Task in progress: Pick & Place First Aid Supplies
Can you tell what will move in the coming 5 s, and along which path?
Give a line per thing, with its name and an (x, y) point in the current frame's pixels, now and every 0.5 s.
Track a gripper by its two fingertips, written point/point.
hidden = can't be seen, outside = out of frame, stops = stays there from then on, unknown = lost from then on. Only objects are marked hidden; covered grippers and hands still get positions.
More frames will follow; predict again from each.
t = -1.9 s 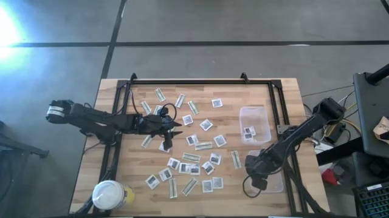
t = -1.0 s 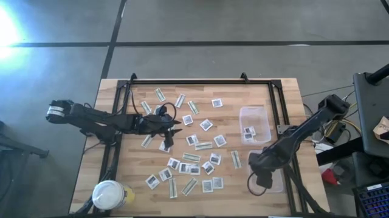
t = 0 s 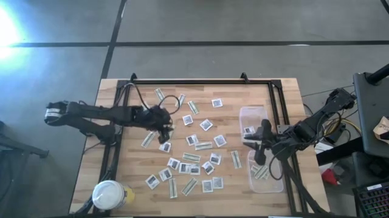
square white wipe packet: (174, 163) (174, 163) (174, 163) (174, 163) (174, 163) (174, 164) (176, 163) (182, 162) (190, 163) (194, 167) (195, 170)
robot's left gripper: (171, 125)/(173, 130) (168, 148)/(167, 154) (169, 159)/(168, 165) (170, 161)/(169, 167) (170, 160)/(169, 166) (169, 162)/(169, 165) (169, 164)/(169, 164) (180, 161)/(180, 161) (187, 161)/(187, 161) (193, 166)/(193, 166) (193, 170)/(193, 170)
robot's right gripper: (243, 142)/(244, 138) (241, 135)/(243, 132) (241, 134)/(242, 130) (239, 135)/(241, 132) (239, 135)/(240, 132) (239, 135)/(240, 132) (239, 135)/(240, 132) (235, 143)/(236, 140) (222, 155)/(222, 150) (217, 162)/(216, 156) (209, 169)/(208, 163)

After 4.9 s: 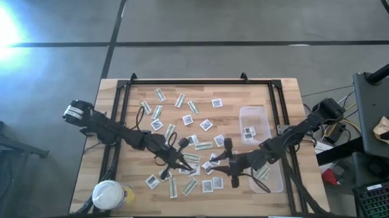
square white wipe packet: (195, 170) (195, 170) (196, 169) (196, 168) (196, 168) (195, 165) (198, 159) (210, 144) (230, 121) (244, 111) (249, 113)
robot's left gripper: (192, 170)/(192, 170) (193, 170)/(193, 170) (195, 167)/(195, 167) (195, 167)/(195, 167) (195, 166)/(195, 166) (194, 162)/(194, 163) (195, 149)/(194, 154) (189, 145)/(188, 150) (188, 140)/(187, 146) stops
robot's right gripper: (210, 168)/(209, 162) (204, 169)/(202, 162) (198, 171)/(196, 165) (197, 167)/(197, 166) (197, 167)/(197, 167) (197, 164)/(197, 164) (198, 162)/(198, 162) (213, 144)/(213, 144) (235, 121)/(235, 121) (249, 111)/(249, 111) (252, 114)/(252, 114)

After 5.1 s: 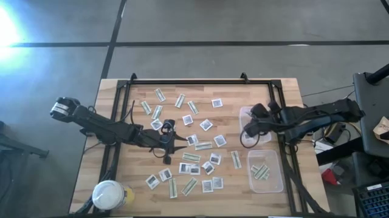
square white wipe packet: (250, 114) (250, 124) (251, 130) hidden hidden hidden hidden hidden hidden hidden hidden
robot's left gripper: (187, 140)/(187, 146) (187, 140)/(187, 146) (187, 140)/(187, 146) (187, 140)/(187, 146) (187, 138)/(187, 143) (184, 130)/(185, 135) (179, 124)/(182, 132) (165, 125)/(168, 132) (155, 129)/(159, 135) (148, 131)/(153, 137) (146, 133)/(151, 137)
robot's right gripper: (253, 116)/(253, 116) (255, 125)/(255, 125) (255, 131)/(255, 131) (255, 132)/(255, 132) (253, 132)/(256, 130) (247, 129)/(250, 126) (244, 133)/(246, 130) (240, 135)/(241, 133) stops

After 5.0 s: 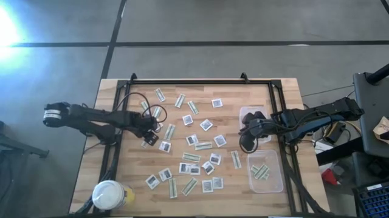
wrapped adhesive bandage: (148, 140) (148, 140) (148, 140) (148, 141) (148, 142) (149, 142) (150, 142) (152, 143) (160, 141) (169, 140) (179, 139)
robot's left gripper: (146, 133)/(151, 137) (146, 136)/(151, 140) (146, 137)/(150, 140) (150, 139)/(151, 140) (150, 139)/(151, 140) (150, 136)/(153, 139) (150, 137)/(151, 139) (153, 137)/(153, 137) (155, 136)/(155, 136) (166, 134)/(166, 134) (177, 134)/(177, 134)
robot's right gripper: (239, 134)/(240, 131) (238, 133)/(239, 132) (238, 134)/(239, 132) (238, 134)/(239, 132) (238, 134)/(239, 132) (238, 133)/(239, 132) (238, 133)/(239, 132) (238, 133)/(239, 132) (238, 134)/(238, 132) (232, 142)/(232, 140) (226, 145)/(227, 143)

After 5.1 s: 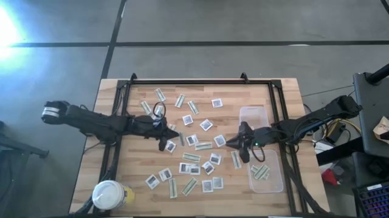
wrapped adhesive bandage: (182, 139) (191, 139) (197, 138) (204, 138) (211, 139) (217, 139) (217, 140) (221, 142) (228, 145) (241, 154) (252, 165)
robot's left gripper: (179, 135)/(179, 135) (188, 134)/(188, 134) (194, 133)/(194, 133) (201, 134)/(201, 134) (209, 136)/(209, 136) (212, 134)/(212, 134) (213, 133)/(213, 133) (211, 134)/(212, 136) (205, 133)/(206, 139) (197, 133)/(197, 138) (193, 133)/(194, 138)
robot's right gripper: (226, 145)/(226, 143) (221, 150)/(221, 148) (219, 152)/(219, 150) (220, 150)/(220, 148) (218, 144)/(219, 138) (218, 141)/(220, 135) (219, 140)/(219, 140) (221, 141)/(221, 141) (234, 148)/(234, 148) (248, 155)/(248, 155) (259, 167)/(259, 167)

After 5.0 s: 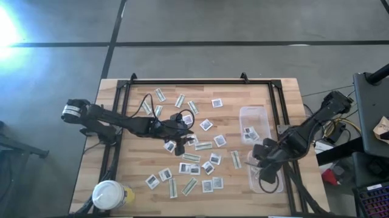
wrapped adhesive bandage: (252, 165) (257, 171) (259, 173) (260, 176) stops
robot's left gripper: (193, 133)/(194, 138) (193, 133)/(194, 138) (193, 133)/(194, 138) (193, 133)/(194, 138) (193, 133)/(194, 138) (193, 133)/(194, 138) (189, 129)/(189, 133) (186, 123)/(187, 127) (185, 122)/(187, 127) stops
robot's right gripper: (259, 167)/(259, 167) (268, 171)/(268, 171) (265, 175)/(265, 175) (263, 176)/(263, 176) (265, 176)/(265, 176) (266, 180)/(269, 176) (253, 171)/(253, 167) (246, 153)/(246, 148) (243, 142)/(244, 137) (239, 144)/(240, 140) (238, 144)/(240, 140)

